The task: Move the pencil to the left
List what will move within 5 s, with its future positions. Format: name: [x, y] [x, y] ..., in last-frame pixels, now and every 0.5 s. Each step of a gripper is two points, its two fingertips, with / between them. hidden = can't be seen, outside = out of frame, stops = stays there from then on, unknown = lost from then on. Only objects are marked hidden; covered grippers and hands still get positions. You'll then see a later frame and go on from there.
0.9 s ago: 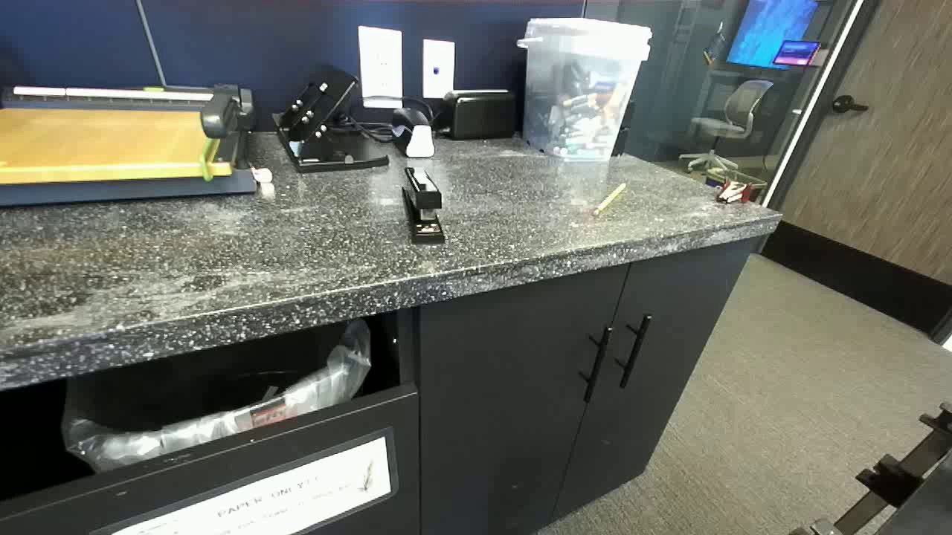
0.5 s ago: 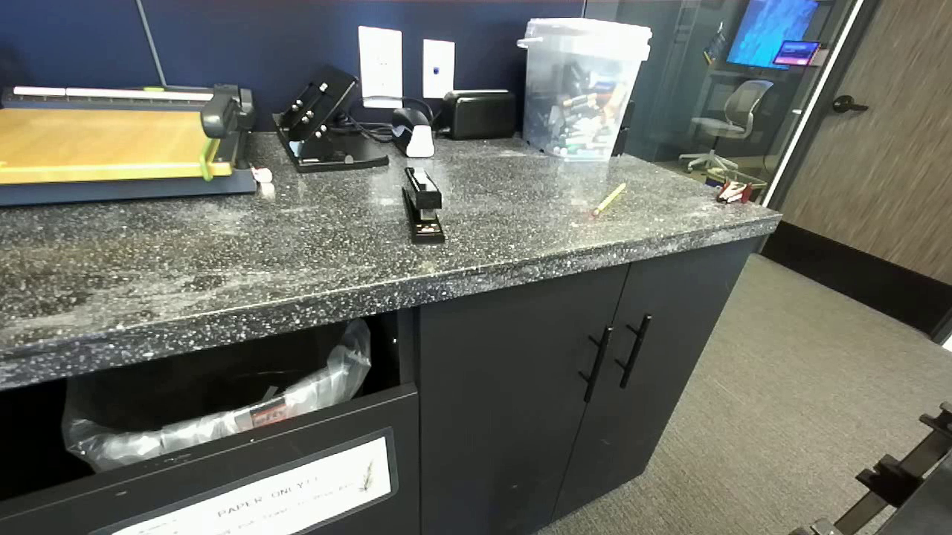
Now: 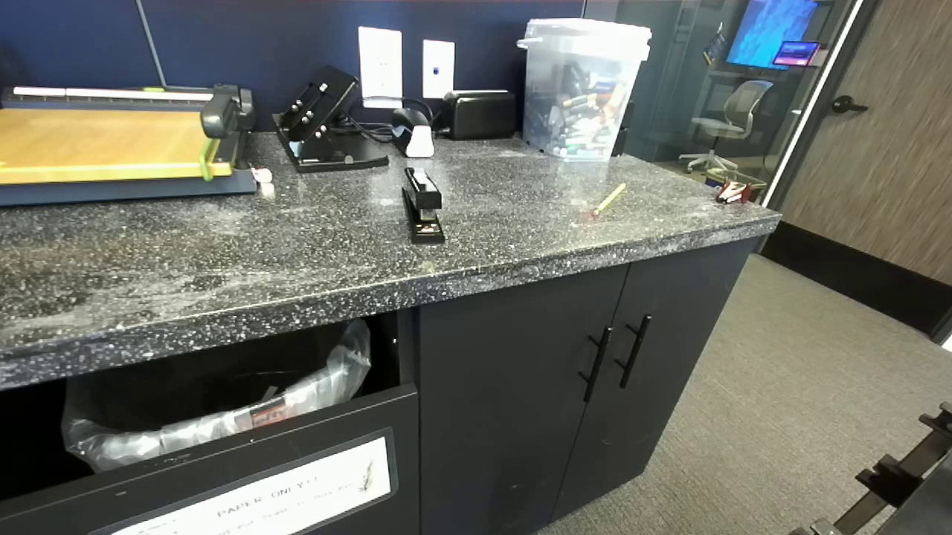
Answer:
yellow pencil: [608, 199] [608, 199] [608, 199] [608, 199] [608, 199] [608, 199] [609, 199] [602, 184] [568, 129] [554, 172] [539, 216]
black two-finger gripper: outside outside [629, 95]/[707, 116] [607, 130]/[675, 147] [593, 159]/[654, 174] [585, 187]/[642, 200] [595, 199]/[623, 206] [598, 185]/[607, 188] [563, 130]/[572, 133] [547, 172]/[557, 173] [531, 213]/[541, 212]

